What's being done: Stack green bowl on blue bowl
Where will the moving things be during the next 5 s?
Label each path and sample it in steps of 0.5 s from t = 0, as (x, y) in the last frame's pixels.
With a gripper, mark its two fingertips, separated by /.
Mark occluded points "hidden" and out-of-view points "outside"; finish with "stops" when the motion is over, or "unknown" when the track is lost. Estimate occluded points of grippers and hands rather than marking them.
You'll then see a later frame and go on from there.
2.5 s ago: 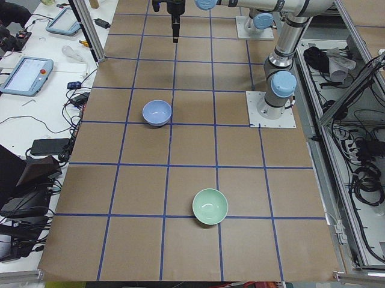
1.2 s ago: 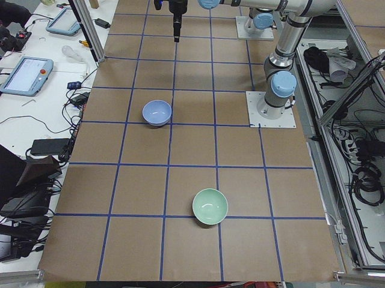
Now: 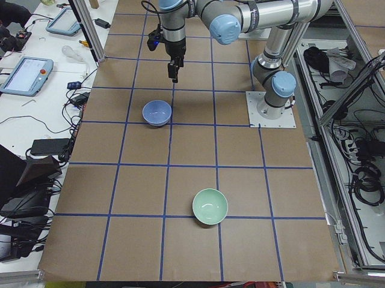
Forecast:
green bowl: (210, 206) (210, 206) (210, 206) (210, 206) (210, 206) (210, 206) (210, 206) (210, 206) (211, 206) (212, 206) (198, 196)
robot's left gripper: (176, 82)/(181, 68) (179, 105)/(188, 90) (187, 133)/(199, 117) (195, 158)/(211, 144) (203, 179)/(222, 171) (207, 198)/(228, 194) (212, 206)/(233, 205) (217, 206)/(237, 206) (218, 207)/(236, 207) (225, 208)/(229, 209) (221, 208)/(222, 208)

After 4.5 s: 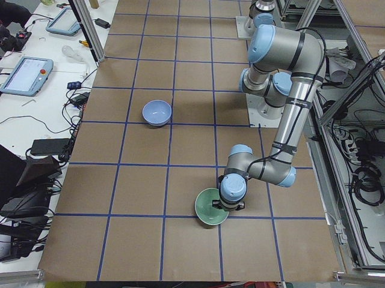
green bowl: (212, 206) (198, 196) (183, 185) (166, 164) (144, 126) (145, 113) (148, 103) (153, 101) (154, 104) (156, 108) (157, 109)
robot's left gripper: (225, 208)/(229, 209) (220, 208)/(221, 208) (204, 198)/(205, 198) (181, 169)/(182, 169) (160, 131)/(162, 131) (154, 107)/(155, 108) (161, 101)/(161, 101) (167, 106)/(168, 106) (170, 111)/(171, 111) (170, 112)/(171, 112) (169, 113)/(173, 114)

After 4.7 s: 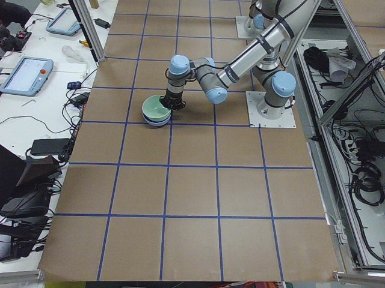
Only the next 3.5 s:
robot's left gripper: (170, 112)/(171, 113) (167, 113)/(174, 114) (158, 107)/(174, 111) (155, 90)/(173, 89) (160, 63)/(176, 56) (170, 45)/(178, 34) (177, 41)/(177, 28) (179, 38)/(178, 26)

